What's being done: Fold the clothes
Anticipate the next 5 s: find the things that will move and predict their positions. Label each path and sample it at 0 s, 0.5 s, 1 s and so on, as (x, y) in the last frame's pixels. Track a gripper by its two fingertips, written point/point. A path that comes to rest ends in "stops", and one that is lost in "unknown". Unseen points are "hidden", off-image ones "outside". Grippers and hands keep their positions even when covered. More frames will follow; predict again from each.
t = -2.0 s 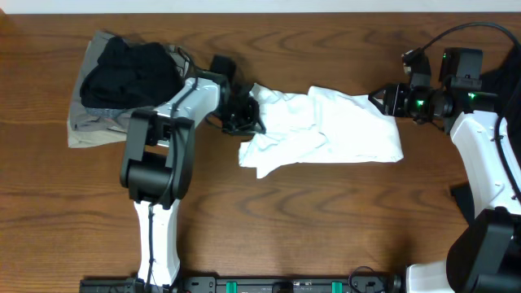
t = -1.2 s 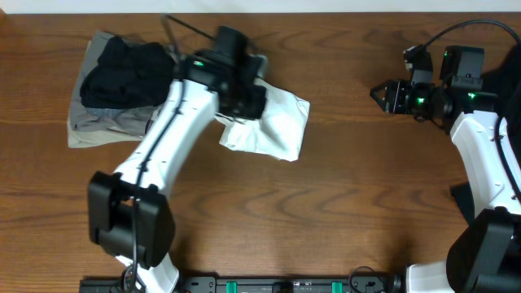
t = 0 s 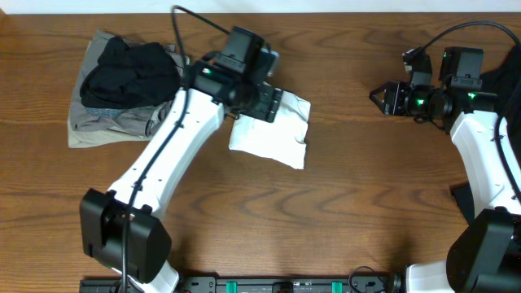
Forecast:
white garment: (271, 126) (272, 127) (274, 126) (275, 124) (275, 122) (273, 122) (273, 122) (273, 122) (274, 122) (279, 123) (287, 125)
robot's left gripper: (250, 97)/(279, 108) (270, 130)/(275, 131) (293, 95)/(296, 96) (293, 95)/(317, 104) (243, 119)/(263, 120) (220, 136)/(242, 134) (224, 111)/(248, 105) (221, 101)/(236, 97) (257, 120)/(258, 120) (256, 138)/(258, 138) (262, 104)/(265, 104)
robot's right gripper: (371, 95)/(384, 96) (370, 95)/(384, 97) (370, 95)/(384, 97) (369, 98)/(383, 100) (316, 112)/(328, 110) (295, 143)/(304, 142) (295, 144)/(304, 143) (299, 105)/(307, 101) (294, 99)/(297, 97) (301, 118)/(302, 118) (307, 144)/(309, 143)

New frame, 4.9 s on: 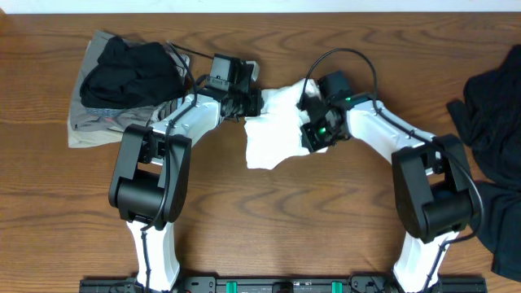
white garment: (287, 125) (288, 125) (289, 126) (292, 129) (286, 125) (237, 84) (161, 45) (137, 70) (132, 69) (128, 69) (126, 69)
robot's left gripper: (262, 102)/(264, 103) (231, 100)/(257, 97) (229, 126)/(258, 117) (267, 137)/(289, 129) (280, 136)/(282, 135) (236, 64)/(238, 64) (112, 42)/(114, 41) (127, 90)/(137, 80) (72, 73)/(103, 53) (117, 99)/(172, 120) (107, 106)/(166, 128)
robot's right gripper: (303, 145)/(305, 145) (312, 105)/(314, 104) (307, 122)/(307, 122) (307, 124)/(308, 124) (311, 129)/(312, 129) (348, 76)/(351, 75) (340, 83)/(343, 82) (326, 90)/(330, 89) (323, 92)/(328, 91) (355, 88)/(400, 76) (373, 141)/(424, 126)

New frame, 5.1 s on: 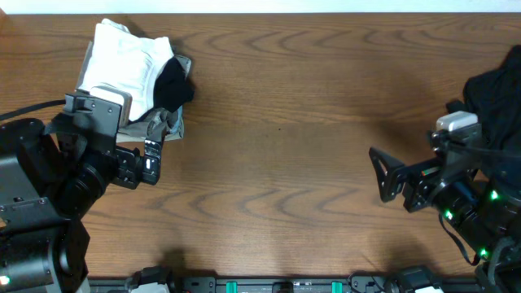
robot's left gripper: (107, 106)/(166, 128) (107, 106)/(166, 128) (107, 106)/(166, 128) (107, 106)/(166, 128) (108, 106)/(166, 128) (107, 106)/(166, 128) (110, 99)/(168, 123) (138, 118)/(189, 141) (130, 150)/(183, 165) (139, 155)/(186, 166) (143, 160)/(188, 171)
robot's right gripper: (372, 149)/(422, 135) (388, 141)/(444, 132) (385, 171)/(435, 166) (372, 165)/(418, 160) (365, 166)/(408, 162) stops

